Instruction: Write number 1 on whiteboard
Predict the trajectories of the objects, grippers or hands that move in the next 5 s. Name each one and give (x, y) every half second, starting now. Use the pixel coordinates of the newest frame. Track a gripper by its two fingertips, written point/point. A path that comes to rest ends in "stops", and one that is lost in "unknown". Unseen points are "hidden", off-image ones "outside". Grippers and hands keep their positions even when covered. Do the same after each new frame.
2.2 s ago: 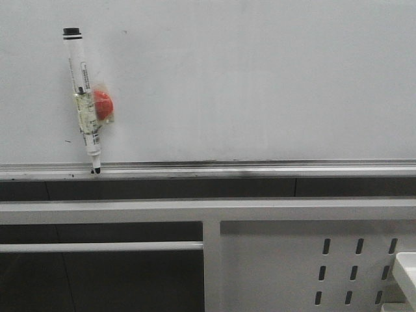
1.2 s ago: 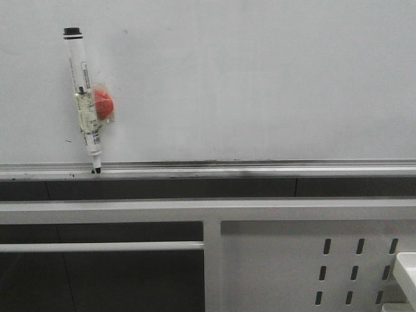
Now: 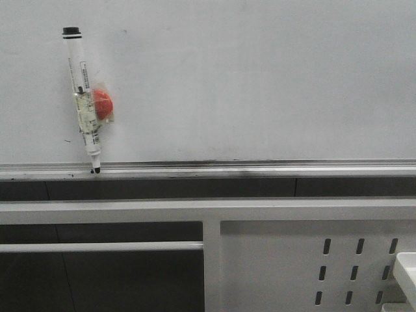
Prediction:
white marker with taped red magnet: (86, 100) (86, 100) (86, 100) (86, 100) (86, 100) (104, 111) (135, 127) (166, 142) (172, 135) (170, 138) (171, 125)
left gripper: outside outside outside (52, 121)/(21, 111) (91, 135)/(58, 127) (124, 157)/(96, 151) (139, 175)/(119, 161) (144, 186)/(132, 158) (152, 174)/(140, 144) (151, 180)/(140, 150) (154, 151)/(135, 105)
right gripper: outside outside outside outside outside outside outside (260, 107)/(276, 91) (151, 112)/(182, 98) (172, 117)/(190, 107) (163, 107)/(181, 93)

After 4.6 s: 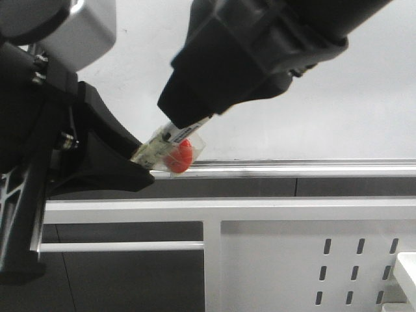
white marker with taped red magnet: (170, 138) (171, 122) (239, 82) (266, 51) (271, 21) (265, 4) (261, 60) (250, 107) (218, 79) (196, 64) (202, 71)
left gripper: (151, 180)/(140, 150) (155, 144)/(134, 94) outside outside outside outside outside outside outside (109, 126)/(99, 85) (182, 119)/(169, 83)
right gripper: (172, 117)/(190, 107) (161, 104)/(179, 90) (250, 53)/(266, 51) (299, 22)/(313, 22) outside outside outside (261, 86)/(275, 83) (229, 49)/(246, 46) (205, 27)/(226, 23) (207, 34)/(229, 29)

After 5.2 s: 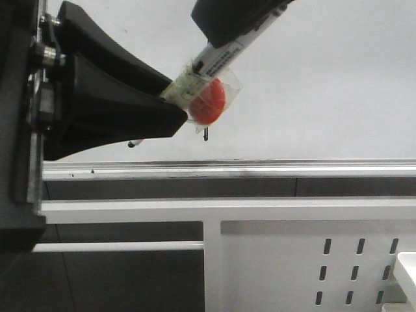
white marker with taped red magnet: (202, 72) (193, 74) (90, 46) (66, 56) (75, 61) (79, 67) (71, 91) (68, 96) stops
left gripper: (183, 121)/(169, 87) (176, 121)/(161, 91) (98, 88)/(76, 79) (80, 96)/(56, 90) (90, 99)/(67, 95) (94, 103)/(72, 99) (86, 121)/(64, 117) (84, 128)/(59, 124) (86, 138)/(52, 132) (88, 148)/(45, 141) (66, 168)/(28, 162)
right gripper: (208, 35)/(230, 30) (193, 15)/(245, 5) outside outside outside outside outside outside outside outside outside

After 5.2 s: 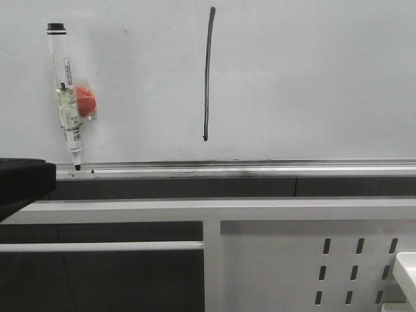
left gripper: (53, 177)/(20, 172) (56, 183)/(26, 179) (157, 127)/(133, 117) outside outside outside outside outside outside outside outside

